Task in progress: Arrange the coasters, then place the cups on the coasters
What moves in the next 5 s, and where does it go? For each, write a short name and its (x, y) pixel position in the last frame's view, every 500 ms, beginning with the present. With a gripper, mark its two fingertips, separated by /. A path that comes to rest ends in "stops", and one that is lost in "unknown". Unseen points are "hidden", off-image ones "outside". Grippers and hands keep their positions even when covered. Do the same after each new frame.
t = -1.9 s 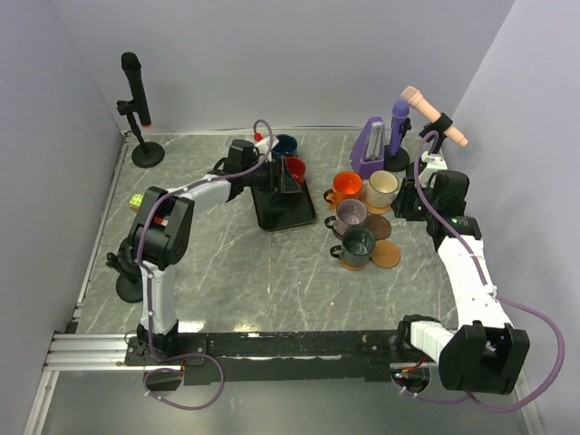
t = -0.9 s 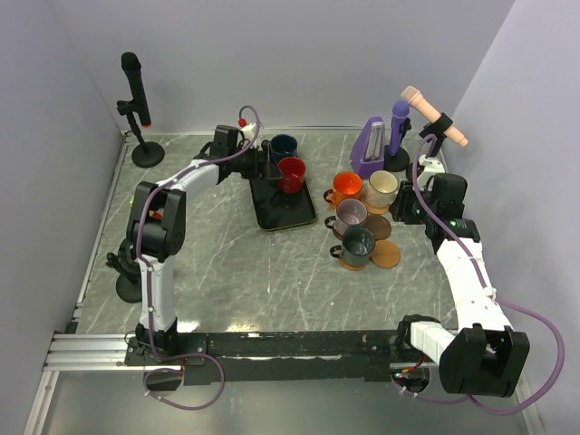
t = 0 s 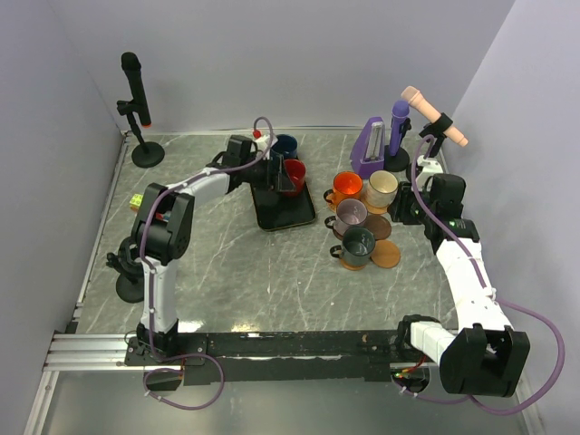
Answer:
red mug: (291, 178) (291, 181) (290, 183) (290, 184) (290, 184) (283, 190) (276, 197) (277, 200) (276, 199) (279, 194) (287, 194)
robot's left gripper: (280, 189)/(296, 190) (293, 199)/(309, 198) (270, 185)/(291, 187) (267, 170)/(286, 173) (281, 170)/(290, 172) (278, 178)/(278, 178) (257, 191)/(271, 190) (265, 187)/(275, 189) (267, 193)/(267, 193) (268, 184)/(268, 184) (274, 188)/(274, 188)
robot's right gripper: (388, 208)/(398, 208) (387, 209)/(398, 209) (387, 209)/(397, 209) (387, 210)/(397, 209) (387, 209)/(397, 209) (386, 210)/(396, 209) (378, 211)/(388, 210) (377, 211)/(387, 210) (380, 198)/(388, 198) (342, 173)/(349, 173) (304, 188)/(312, 187)

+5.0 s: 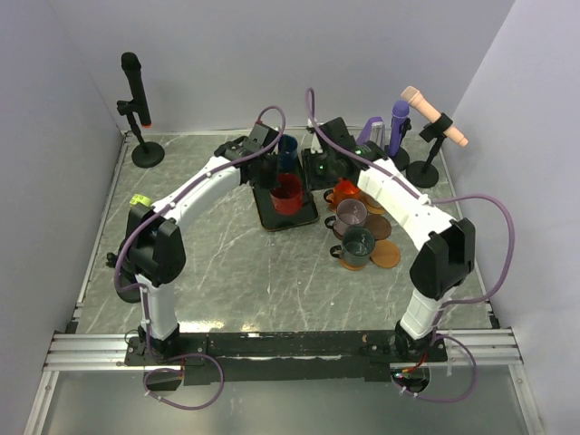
red mug: (287, 194) (290, 195) (292, 195) (295, 190) (347, 168) (394, 199) (397, 210) (392, 213) (388, 215) (383, 218) (382, 218)
robot's left gripper: (274, 188)/(274, 188) (277, 188)/(277, 188) (279, 189)/(279, 189) (270, 179)/(288, 178) (239, 164)/(270, 159) (227, 159)/(258, 152) (231, 163)/(261, 157) (234, 165)/(264, 160) stops
robot's right gripper: (304, 188)/(312, 187) (299, 188)/(307, 187) (303, 187)/(306, 186) (307, 182)/(308, 181) (353, 157)/(354, 156) (412, 199)/(413, 199) (412, 206)/(413, 206) (406, 206)/(407, 206) (397, 209)/(398, 209) (394, 212)/(395, 212) (394, 213)/(395, 213)

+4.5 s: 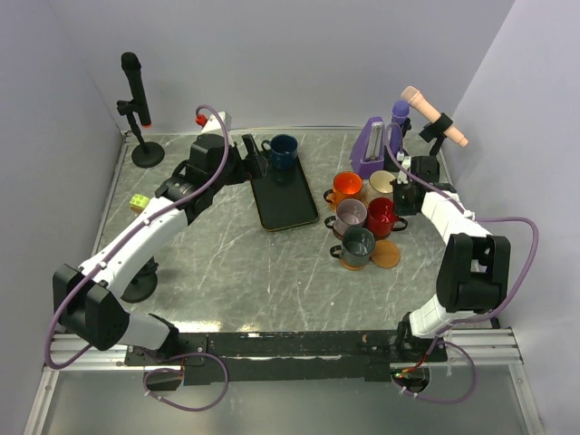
robot's left gripper: (236, 167)/(266, 162) (236, 167)/(266, 162) (237, 167)/(266, 162) (237, 167)/(267, 162) (238, 167)/(268, 164) (275, 176)/(298, 177) (302, 204)/(319, 207) (302, 219)/(319, 224) (270, 164)/(291, 163) (269, 157)/(288, 155) (268, 156)/(286, 150)
robot's right gripper: (394, 212)/(395, 212) (394, 213)/(395, 213) (394, 213)/(396, 213) (388, 211)/(403, 210) (391, 203)/(409, 202) (404, 188)/(424, 188) (406, 187)/(426, 188) (405, 189)/(425, 190) (405, 189)/(425, 190) (404, 196)/(424, 197) (404, 200)/(423, 201)

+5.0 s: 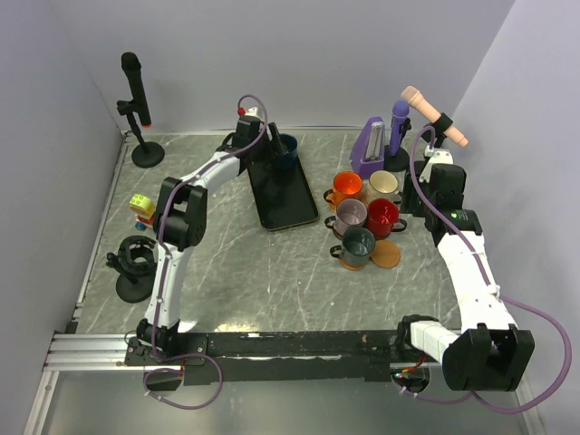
dark blue mug: (283, 151) (283, 151) (281, 153) (279, 162) (278, 200) (287, 224) (288, 238) (288, 252) (286, 258) stops
robot's left gripper: (268, 156)/(286, 150) (262, 150)/(274, 145) (271, 156)/(276, 154) (269, 165)/(271, 164) (272, 200)/(273, 201) (279, 205)/(280, 206) (278, 203)/(279, 204) (283, 243)/(284, 245) (280, 241)/(286, 251) (271, 232)/(290, 243) (263, 252)/(279, 255)
robot's right gripper: (404, 200)/(423, 201) (402, 202)/(421, 202) (400, 202)/(420, 203) (401, 201)/(420, 202) (398, 201)/(416, 202) (393, 201)/(412, 201) (393, 202)/(411, 202) (388, 203)/(407, 203) (386, 204)/(405, 203) (382, 203)/(400, 202) (376, 202)/(394, 201)

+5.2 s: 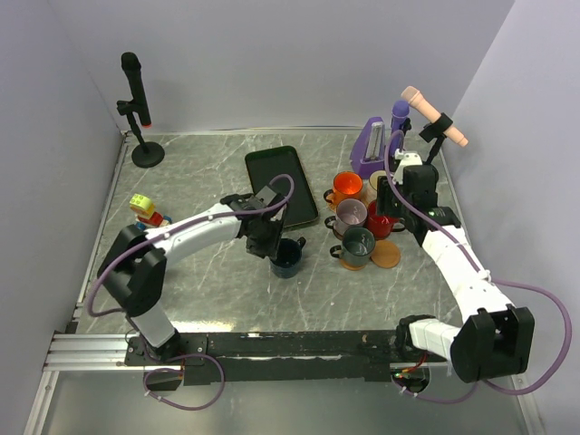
dark blue mug: (286, 258) (281, 263) (277, 266) (275, 268) (275, 268) (275, 268) (274, 267) (300, 238) (349, 215) (402, 226) (401, 237)
robot's left gripper: (266, 257)/(275, 259) (267, 252)/(267, 252) (263, 256)/(264, 256) (257, 250)/(277, 266) (222, 190)/(251, 195) (200, 180)/(229, 181) (200, 180)/(228, 182) (198, 180)/(227, 181) (201, 178)/(230, 183) stops
robot's right gripper: (376, 203)/(394, 202) (370, 204)/(387, 202) (341, 225)/(357, 222) (337, 226)/(352, 222) (317, 232)/(330, 226) (281, 250)/(292, 242) (281, 255)/(283, 253) (289, 248)/(289, 248) (379, 195)/(379, 195) (423, 224)/(423, 224) (417, 234)/(417, 234)

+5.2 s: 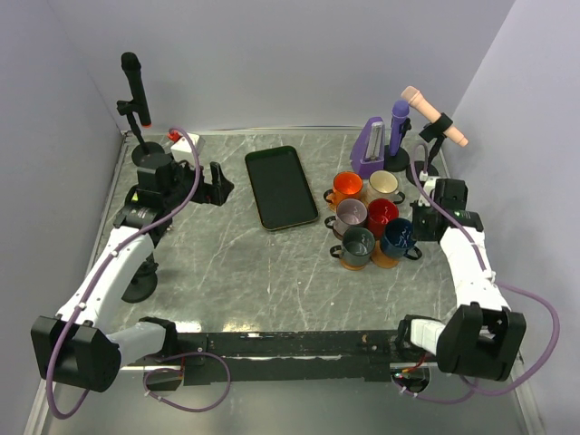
robot's right gripper: (414, 234)/(414, 234) (408, 238)/(408, 238) (405, 240)/(405, 240) (405, 240)/(405, 240) (400, 240)/(408, 239) (409, 221)/(427, 223) (397, 235)/(415, 242) (400, 243)/(416, 254) (395, 246)/(411, 258) (397, 243)/(413, 254) (397, 242)/(413, 253)

